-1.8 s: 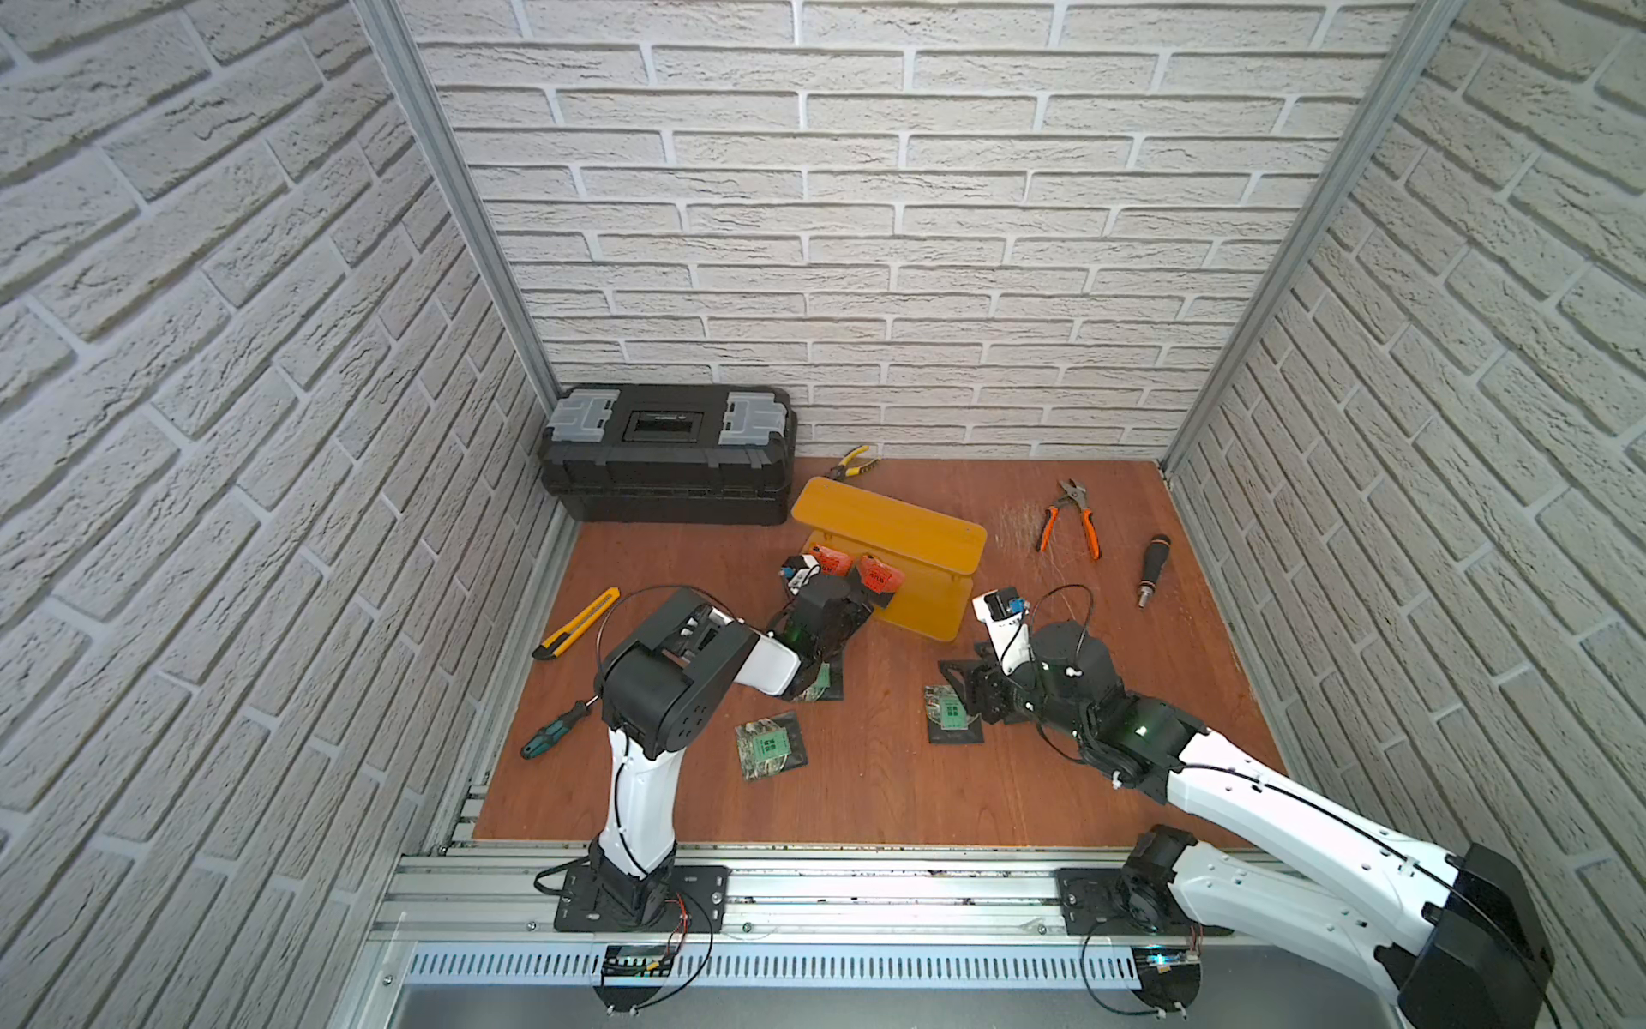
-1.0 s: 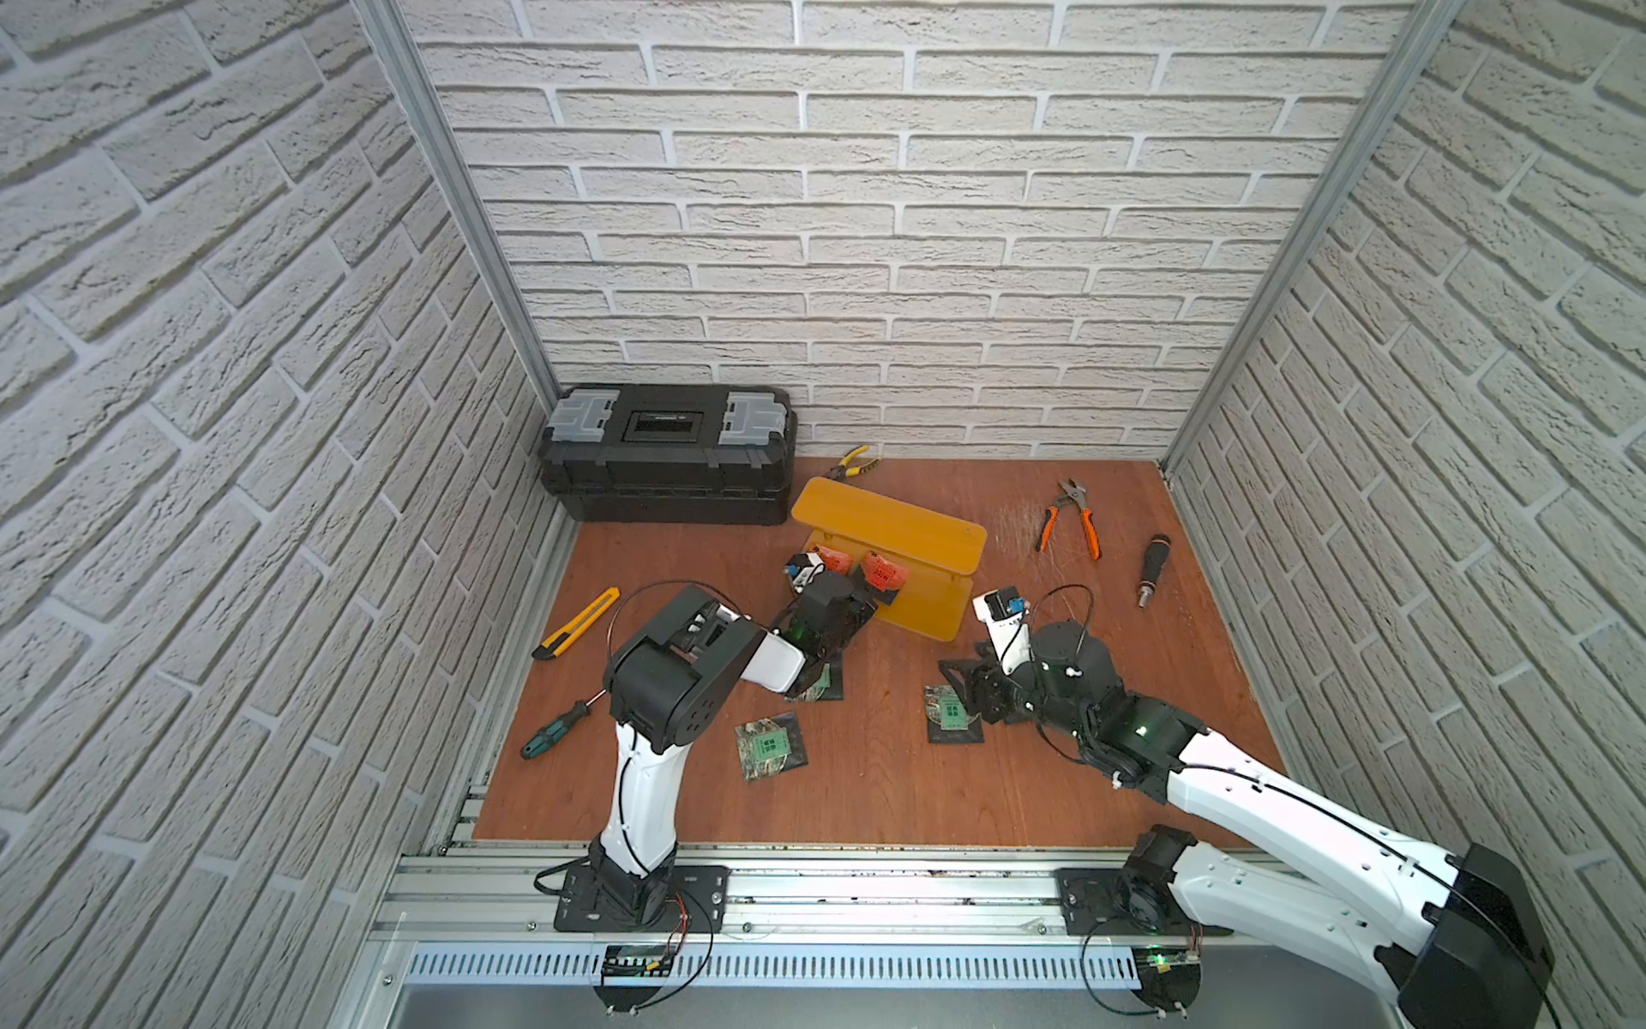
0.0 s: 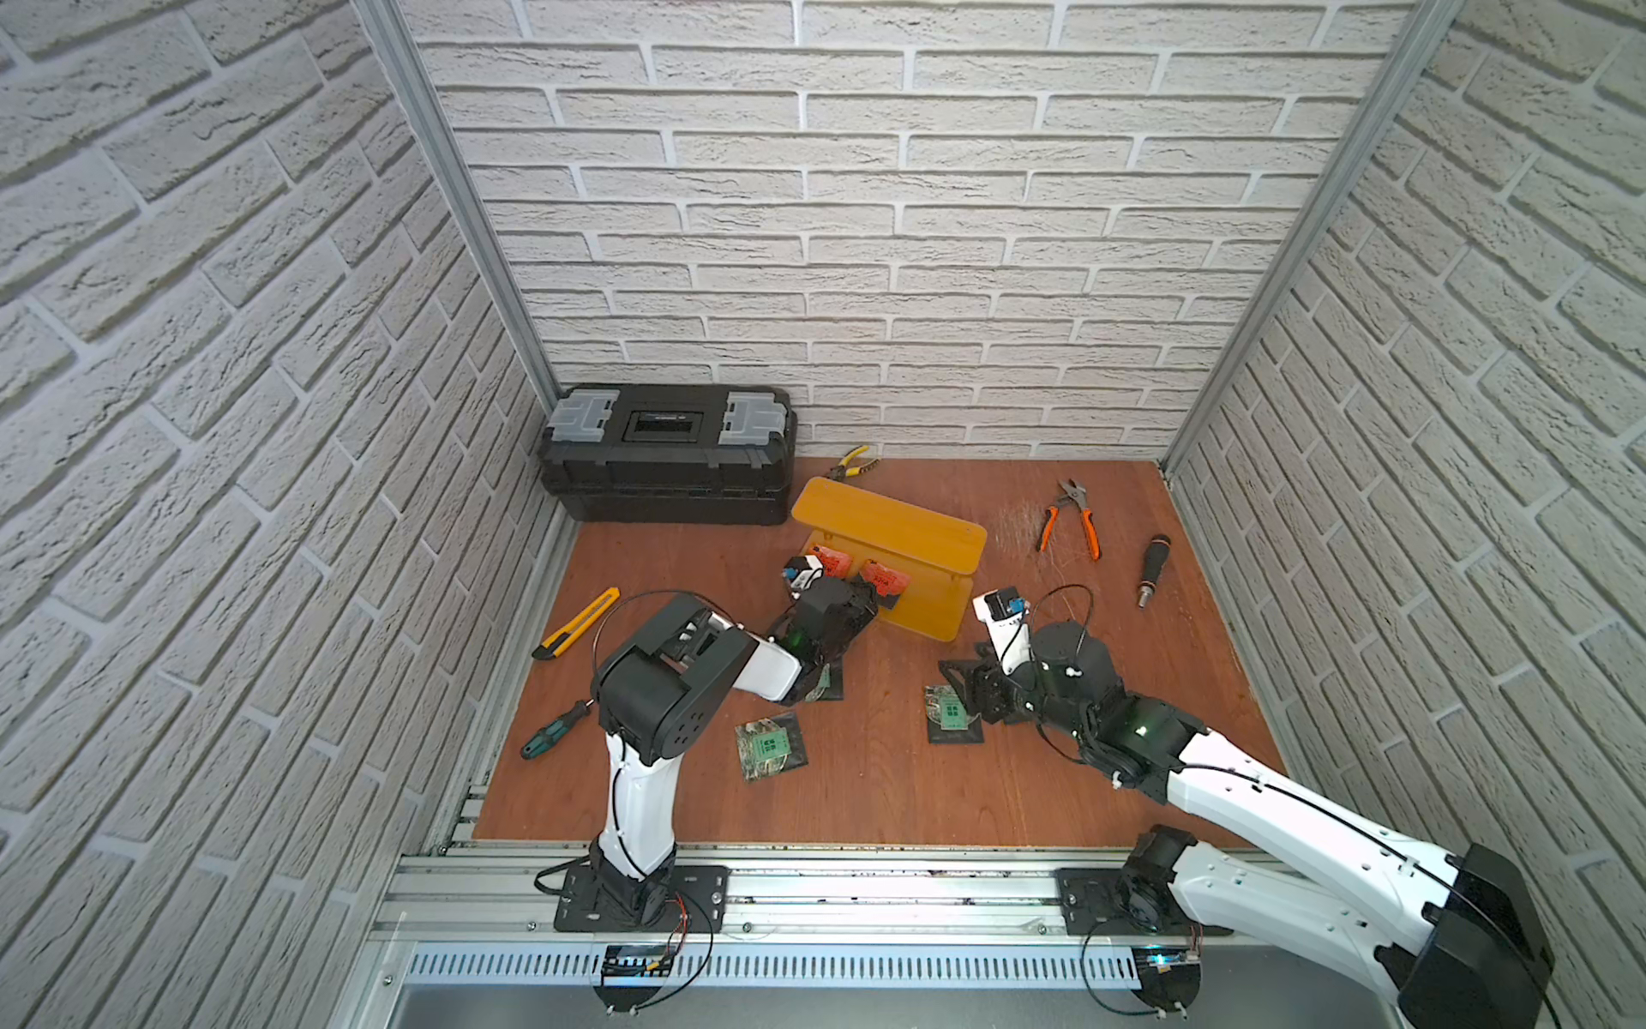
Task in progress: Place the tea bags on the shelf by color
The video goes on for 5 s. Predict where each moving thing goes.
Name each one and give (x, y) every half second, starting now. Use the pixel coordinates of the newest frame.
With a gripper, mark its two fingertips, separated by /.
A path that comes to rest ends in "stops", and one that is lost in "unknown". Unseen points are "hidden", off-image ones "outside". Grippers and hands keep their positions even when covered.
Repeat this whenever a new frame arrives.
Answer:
robot's left gripper: (865, 596)/(875, 586) (865, 597)/(876, 586) (861, 597)/(873, 585) (835, 597)/(863, 574) (810, 620)/(858, 601) (850, 652)/(902, 647) (891, 658)/(944, 658) (925, 656)/(972, 657) (941, 656)/(986, 657) stops
robot's right gripper: (941, 664)/(974, 647) (941, 664)/(974, 647) (941, 664)/(974, 647) (949, 664)/(986, 647) (984, 671)/(1027, 666) (1013, 694)/(1059, 701) (1029, 712)/(1071, 730) (1025, 708)/(1063, 727) (1015, 694)/(1048, 713) (1005, 699)/(1031, 715) (998, 695)/(1020, 709)

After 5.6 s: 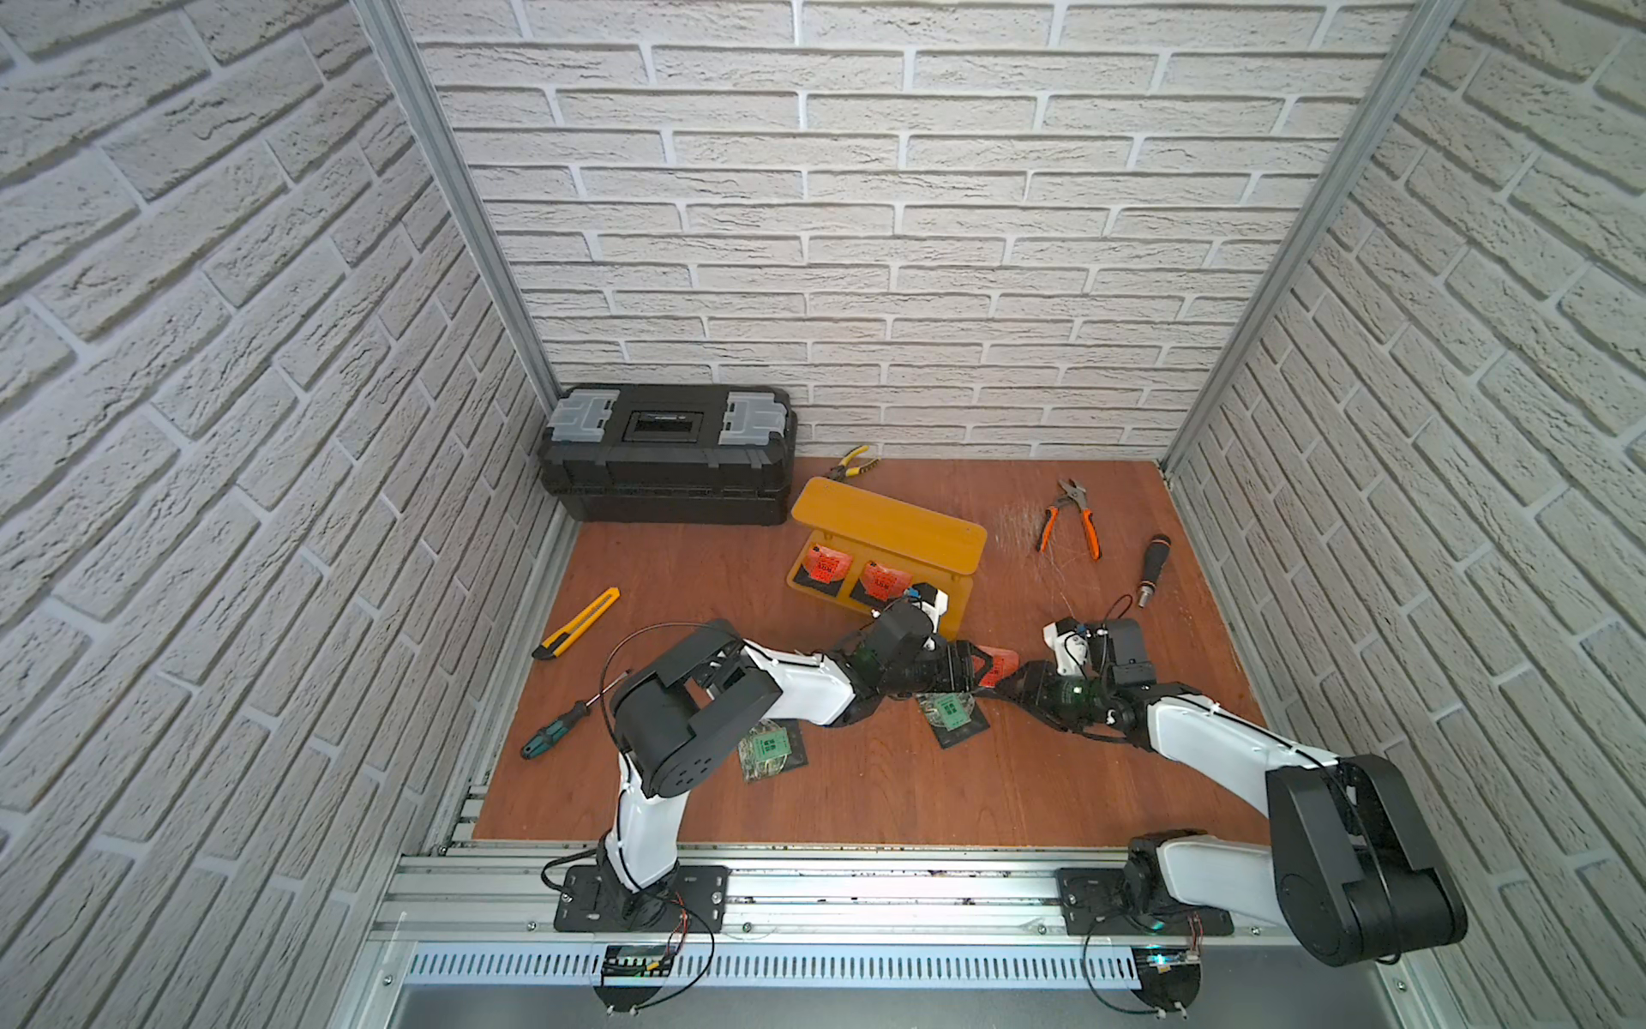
red tea bag: (995, 671) (993, 669) (985, 664) (982, 659) (983, 648) (984, 638) (981, 628) (962, 614) (949, 602) stops
robot's left gripper: (957, 665)/(993, 664) (957, 669)/(994, 667) (956, 673)/(992, 672) (956, 673)/(992, 671) (948, 667)/(983, 663) (917, 644)/(955, 641) (847, 646)/(898, 644) (768, 634)/(830, 643) (740, 642)/(803, 653) stops
robot's right gripper: (995, 688)/(1014, 700) (993, 688)/(1008, 698) (988, 682)/(1002, 692) (987, 675)/(995, 681) (992, 676)/(992, 677) (1003, 659)/(1004, 660) (990, 652)/(991, 653) (967, 638)/(968, 638) (954, 621)/(955, 622) stops

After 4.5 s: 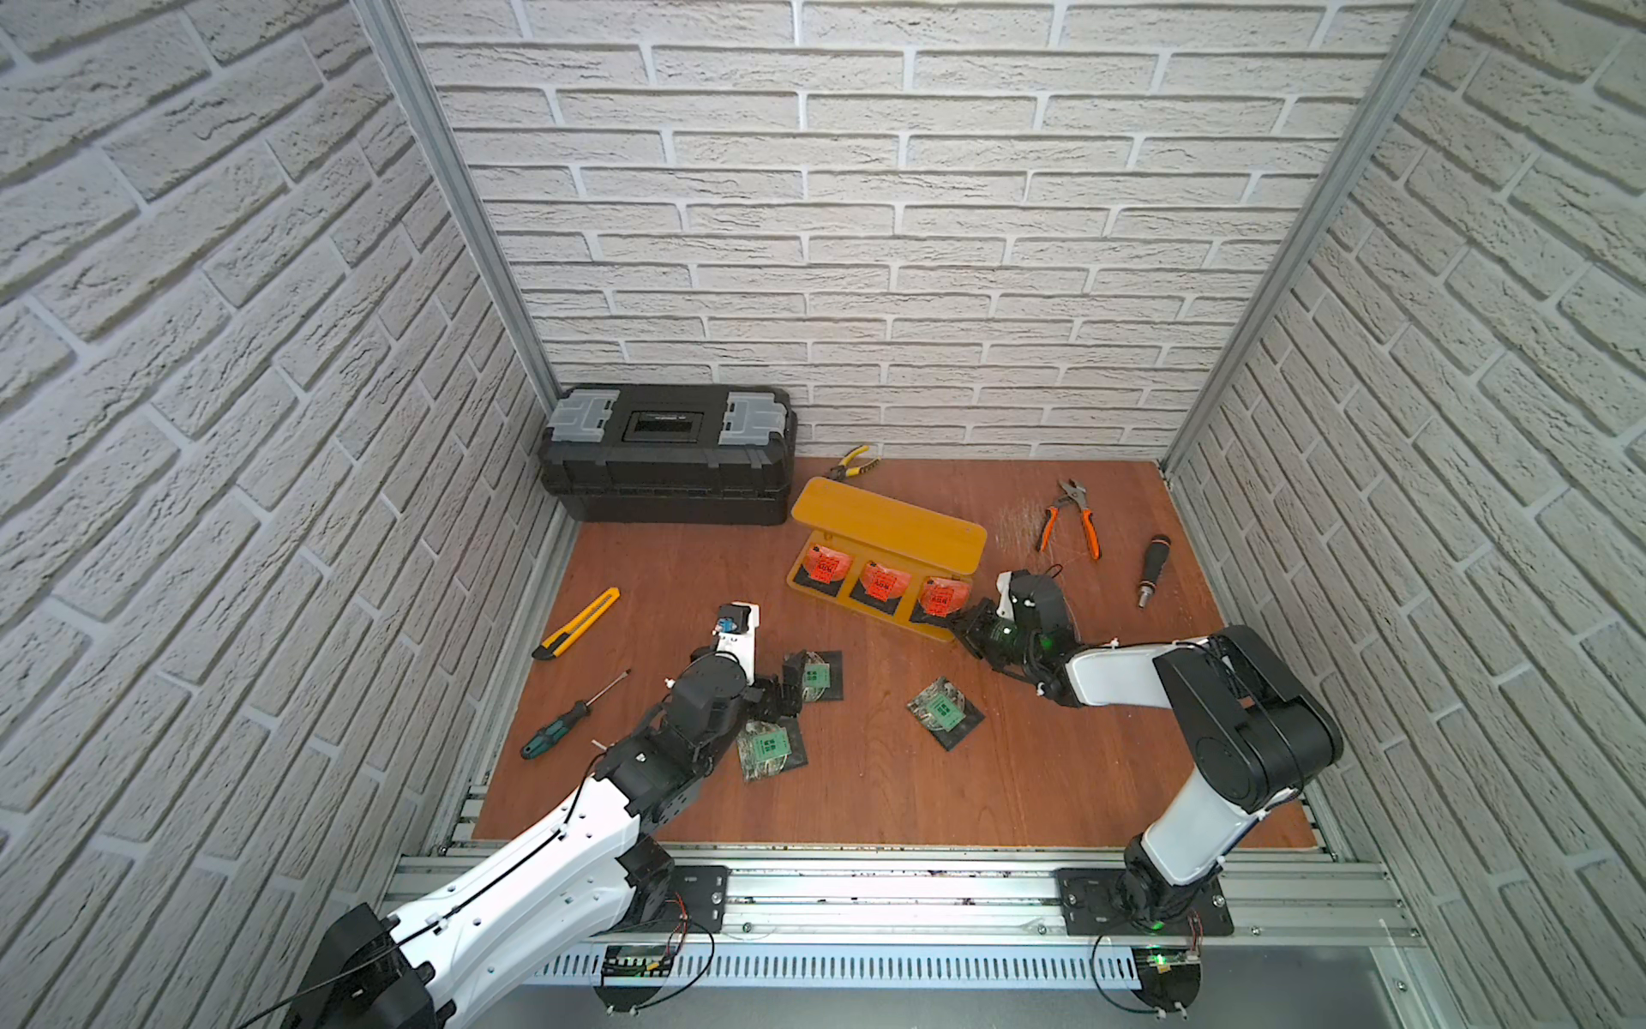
green tea bag: (946, 713) (946, 713) (946, 713) (946, 713) (946, 713) (946, 713) (946, 713) (946, 713) (940, 712) (921, 710) (905, 705)
robot's left gripper: (739, 643)/(802, 654) (739, 643)/(802, 654) (739, 644)/(802, 654) (739, 644)/(802, 655) (739, 644)/(802, 655) (751, 651)/(810, 661) (796, 678)/(852, 694) (819, 679)/(875, 696) stops
robot's right gripper: (945, 621)/(946, 621) (942, 620)/(943, 622) (938, 615)/(944, 623) (939, 614)/(948, 626) (946, 612)/(958, 626) (957, 628)/(976, 640) (962, 688)/(987, 695) (963, 700)/(989, 707) (956, 709)/(982, 715) (936, 716)/(961, 720) (910, 730)/(935, 731)

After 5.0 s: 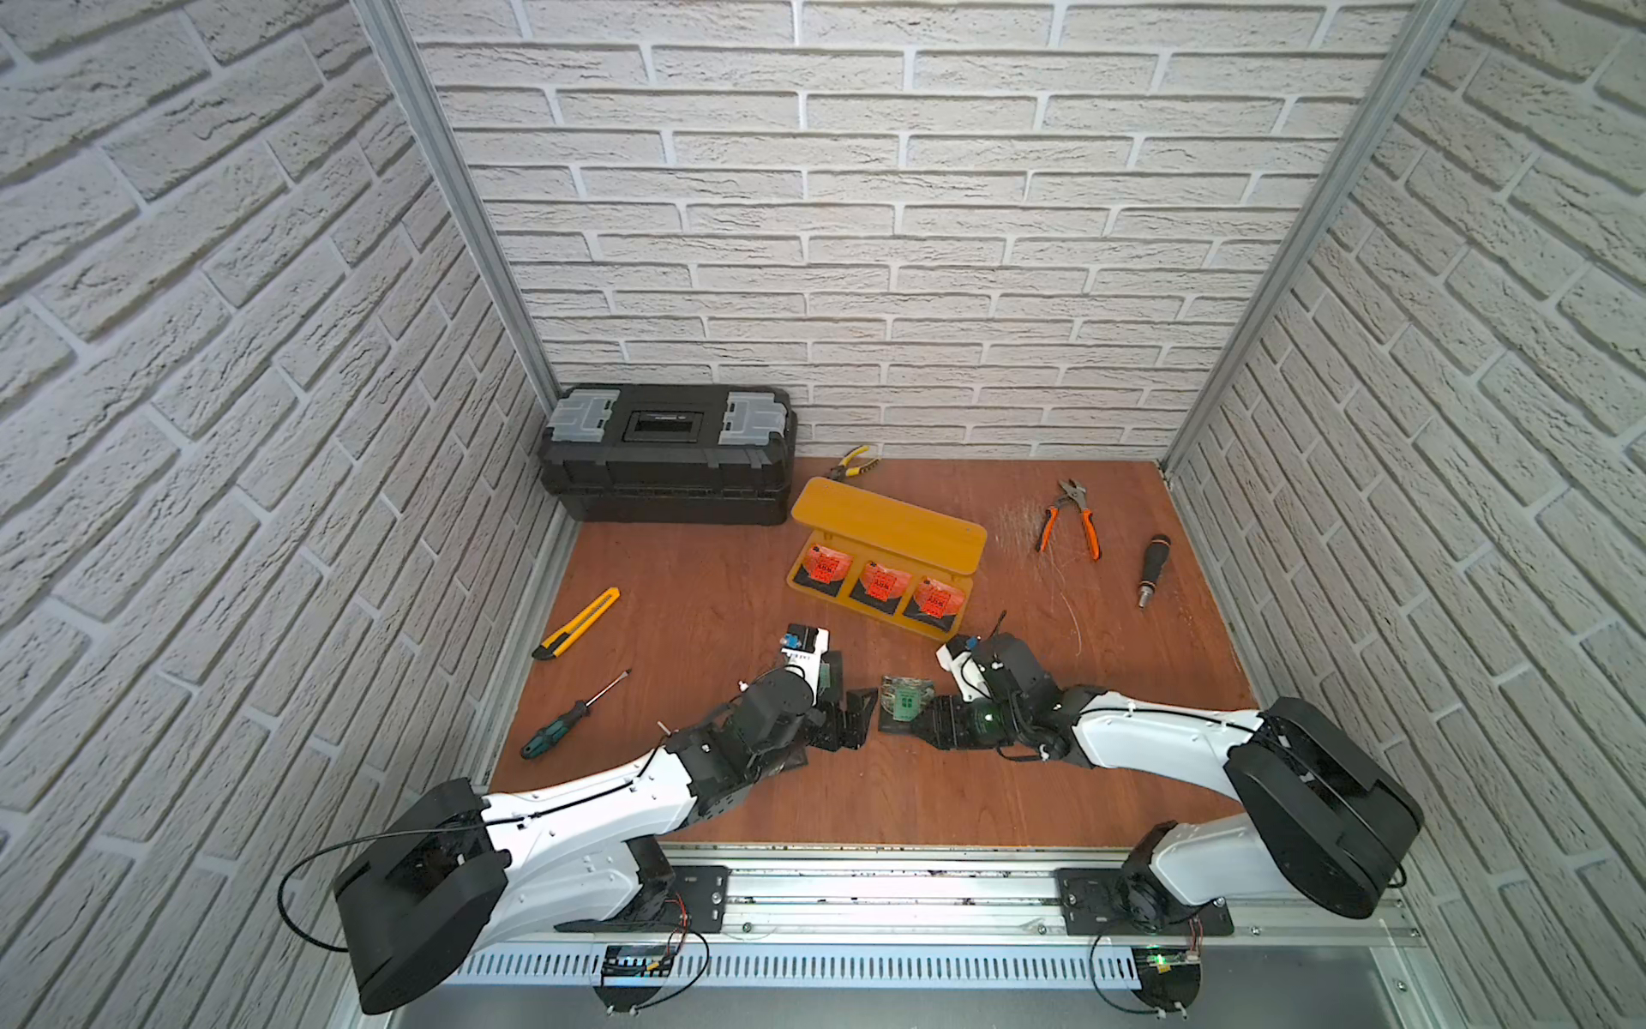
robot's left gripper: (819, 681)/(876, 694) (815, 686)/(872, 694) (814, 696)/(871, 699) (822, 703)/(872, 701) (830, 708)/(876, 705) (835, 710)/(880, 706) (847, 709)/(887, 704) (855, 708)/(890, 701) (867, 713)/(897, 706) (874, 717)/(891, 712) (880, 721)/(881, 720)
robot's right gripper: (910, 730)/(935, 731) (895, 732)/(920, 731) (910, 714)/(936, 712) (903, 703)/(927, 702) stops

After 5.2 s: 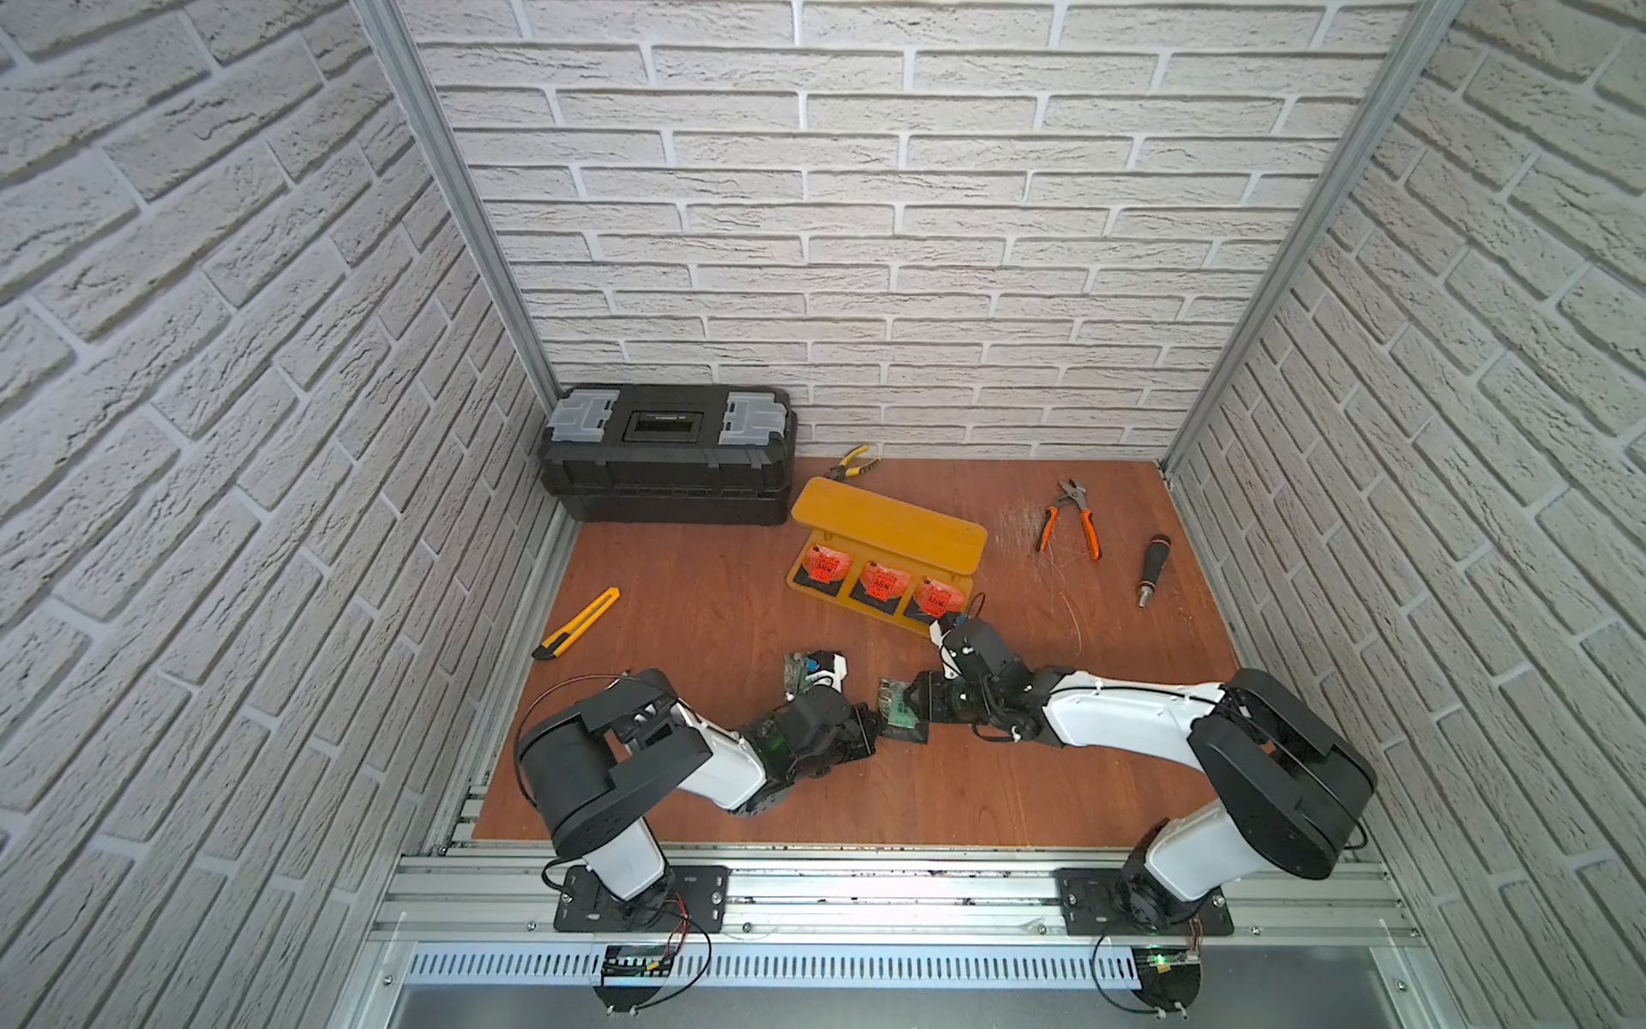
green tea bag: (903, 710) (889, 701) (865, 670) (841, 613) (836, 554) (836, 511) stops
robot's left gripper: (879, 720)/(880, 720) (874, 707)/(875, 707) (849, 674)/(850, 674) (828, 616)/(829, 616) (819, 556)/(820, 556) (819, 508)/(820, 508) (818, 499)/(819, 499) (815, 509)/(816, 508) (809, 507)/(810, 507) (807, 504)/(813, 503) (795, 501)/(815, 497)
robot's right gripper: (905, 696)/(929, 697) (929, 680)/(956, 676) (970, 676)/(1000, 670) (981, 677)/(1012, 670) (989, 684)/(1020, 677) (995, 683)/(1025, 678) stops

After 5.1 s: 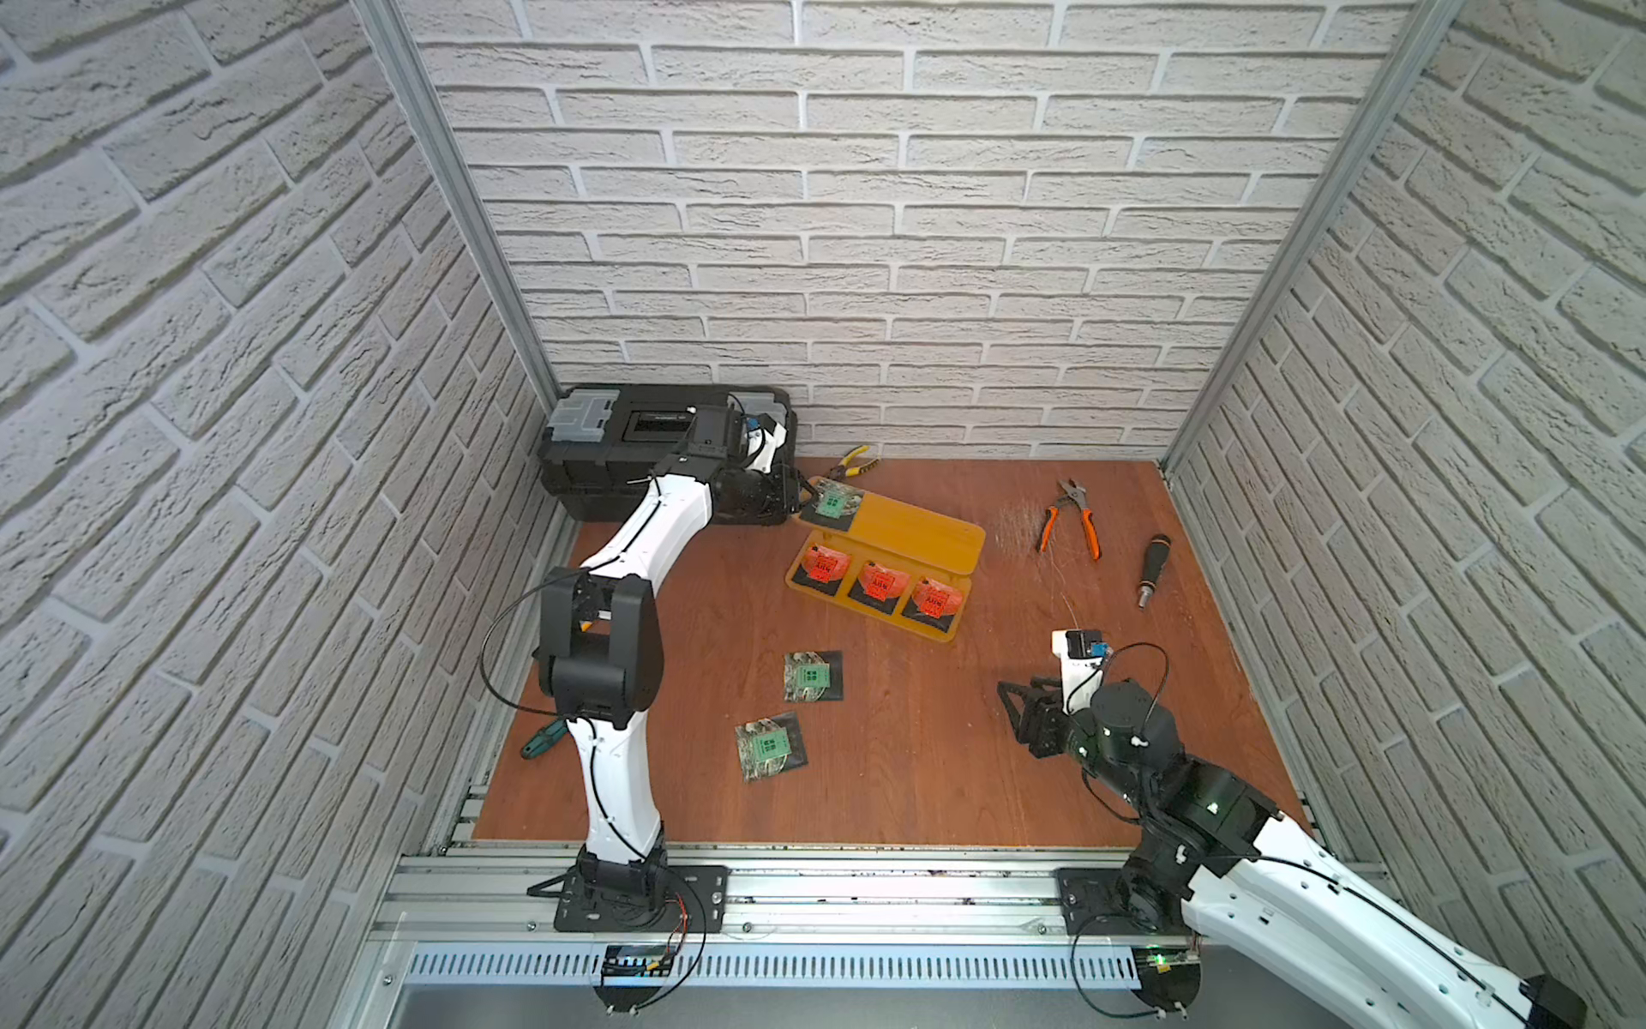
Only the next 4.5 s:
robot's left gripper: (792, 500)/(816, 495) (763, 522)/(806, 512) (747, 611)/(797, 599) (747, 695)/(800, 683) (730, 739)/(784, 721) (731, 753)/(784, 734) (750, 737)/(802, 723) (772, 723)/(823, 714) (781, 714)/(832, 709) (744, 732)/(796, 719)
robot's right gripper: (1000, 686)/(1032, 682) (972, 703)/(1001, 696) (927, 719)/(952, 711) (878, 729)/(903, 719) (842, 731)/(866, 722) (835, 735)/(858, 726) (837, 735)/(861, 726) (841, 732)/(865, 723) (844, 732)/(867, 724) (826, 751)/(840, 745)

